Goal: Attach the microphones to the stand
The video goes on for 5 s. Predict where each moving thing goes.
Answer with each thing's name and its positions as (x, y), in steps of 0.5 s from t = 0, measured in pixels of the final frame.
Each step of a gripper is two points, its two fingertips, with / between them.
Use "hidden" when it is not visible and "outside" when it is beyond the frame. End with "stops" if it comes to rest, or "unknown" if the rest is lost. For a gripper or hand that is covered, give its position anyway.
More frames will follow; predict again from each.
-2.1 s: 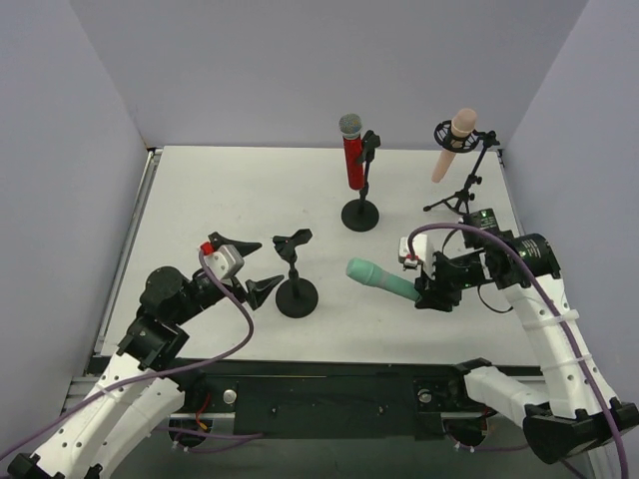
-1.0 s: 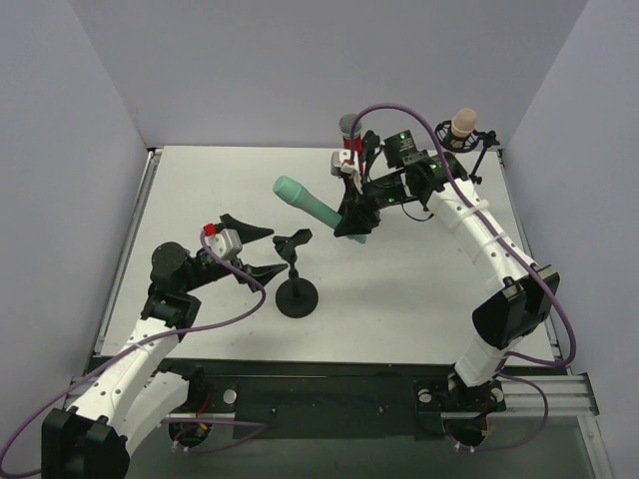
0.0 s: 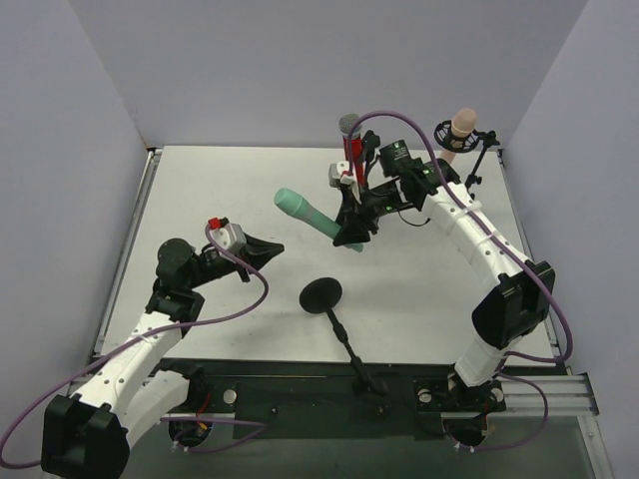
green microphone: (316, 219) (318, 211) (333, 212) (345, 220) (346, 220) (351, 216) (359, 206) (368, 194) (367, 192) (360, 196) (360, 198)
black round-base microphone stand: (340, 332) (356, 361) (356, 361) (356, 361) (355, 358) (340, 329) (326, 301) (319, 285) (312, 281) (299, 285) (300, 285)
robot's left gripper: (283, 246)/(283, 247) (278, 238)/(285, 252) (343, 327)/(336, 358) (364, 360)/(349, 381) (375, 369)/(366, 380) (363, 332)/(363, 333) (336, 272)/(337, 274) (335, 270)/(336, 273) (324, 271)/(325, 273) (304, 259)/(312, 274) (300, 265)/(311, 279)
robot's right gripper: (333, 242)/(332, 232) (330, 235)/(330, 226) (349, 235)/(350, 226) (359, 244)/(360, 235) (358, 244)/(360, 236) (363, 241)/(364, 232) (367, 231)/(369, 224) (374, 217)/(378, 211) (371, 218)/(374, 212) (366, 222)/(369, 215) (364, 225)/(368, 219)

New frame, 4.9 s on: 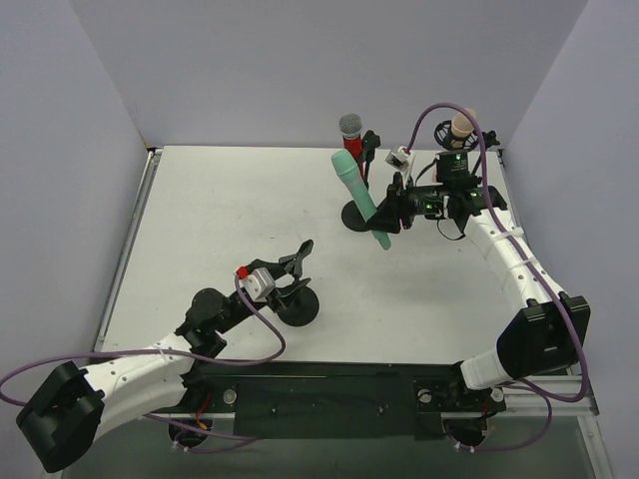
green microphone: (360, 198) (360, 201) (360, 204) (360, 206) (361, 208) (359, 212) (357, 208) (356, 216) stops
black round-base microphone stand: (299, 286) (312, 279) (325, 271) (333, 267) stops
robot's left gripper: (300, 263)/(310, 277) (302, 267)/(305, 271) (312, 261)/(314, 263) (343, 254)/(343, 257) (331, 236)/(339, 264) (303, 238)/(318, 266) (310, 221)/(326, 250) (319, 220)/(333, 248) (309, 220)/(326, 251) (326, 234)/(343, 266) (318, 223)/(341, 250)
robot's right gripper: (365, 225)/(368, 218) (364, 227)/(367, 220) (364, 230)/(368, 223) (367, 231)/(370, 224) (369, 233)/(372, 226) (370, 238)/(372, 230) (369, 231)/(370, 220) (371, 241)/(371, 229) stops

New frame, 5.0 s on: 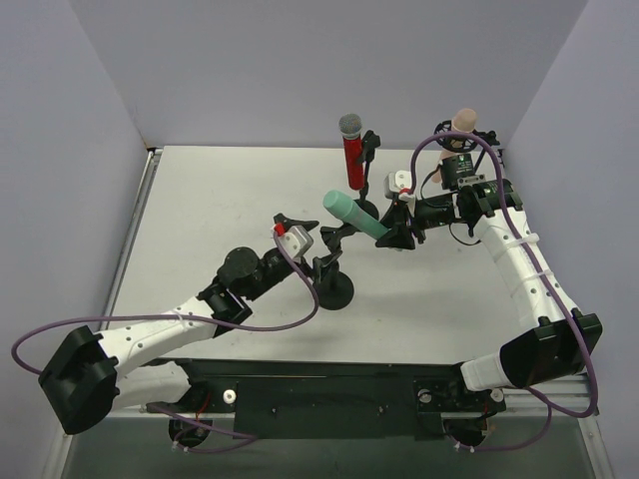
robot's left gripper: (318, 223)/(341, 250) (317, 221)/(339, 247) (317, 217)/(337, 245) (313, 213)/(331, 244) (314, 208)/(326, 243) (321, 211)/(330, 245) (322, 224)/(327, 242) (322, 226)/(327, 240) (320, 219)/(328, 244) (323, 226)/(326, 236) (323, 226)/(326, 237)
robot's right gripper: (376, 242)/(375, 230) (376, 243)/(375, 231) (376, 243)/(376, 231) (376, 243)/(376, 231) (376, 244)/(375, 232) (375, 245)/(375, 233) (375, 245)/(375, 233) (372, 246)/(371, 236) (371, 247)/(370, 236) (371, 246)/(370, 236) (359, 254)/(357, 244)

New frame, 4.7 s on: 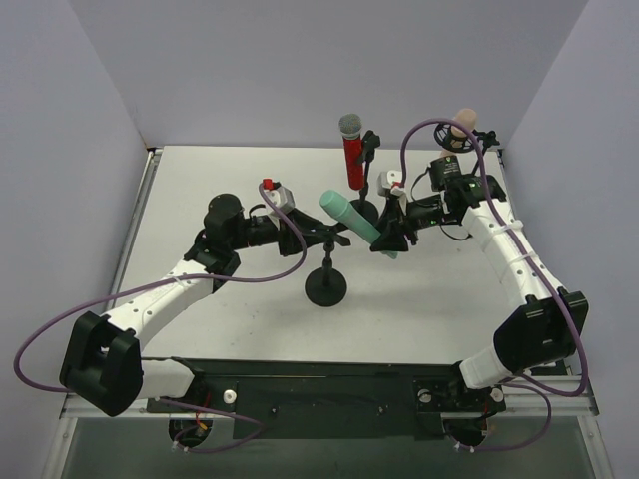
green microphone: (357, 223) (350, 225) (343, 226) (340, 225) (338, 225) (338, 225) (338, 225) (338, 223) (335, 219) (279, 183) (204, 146)
black round-base microphone stand: (326, 266) (326, 266) (326, 266) (324, 265) (323, 265) (323, 265) (323, 265) (323, 264) (320, 261) (274, 230) (214, 200)
robot's left gripper: (323, 226)/(326, 236) (322, 225)/(326, 237) (320, 225)/(325, 237) (316, 222)/(326, 245) (306, 220)/(320, 248) (286, 249)/(305, 272) (310, 254)/(326, 276) (320, 246)/(328, 256) (325, 246)/(327, 248) (282, 219)/(283, 219) (199, 179)/(201, 179)
robot's right gripper: (370, 247)/(369, 237) (354, 255)/(352, 245) (346, 254)/(345, 244) (342, 251)/(341, 242) (349, 256)/(349, 234) (377, 251)/(383, 221) (393, 277)/(404, 244) (394, 268)/(406, 239) stops

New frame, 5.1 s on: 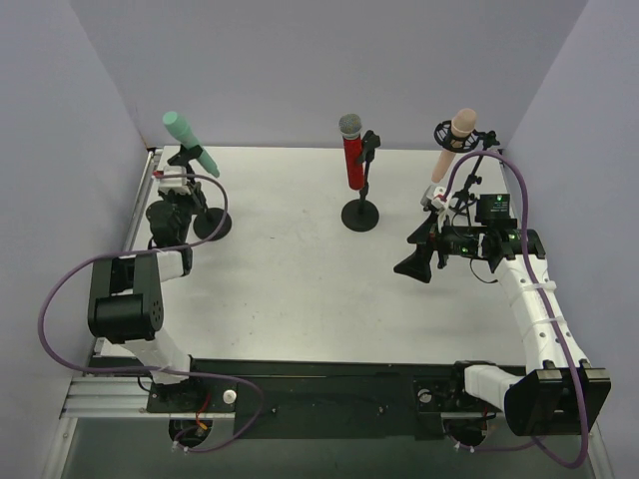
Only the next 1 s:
robot's left gripper: (195, 182)/(197, 182) (185, 182)/(211, 183) (169, 193)/(201, 190)
robot's right gripper: (395, 268)/(407, 239) (395, 268)/(408, 240) (416, 256)/(436, 232)

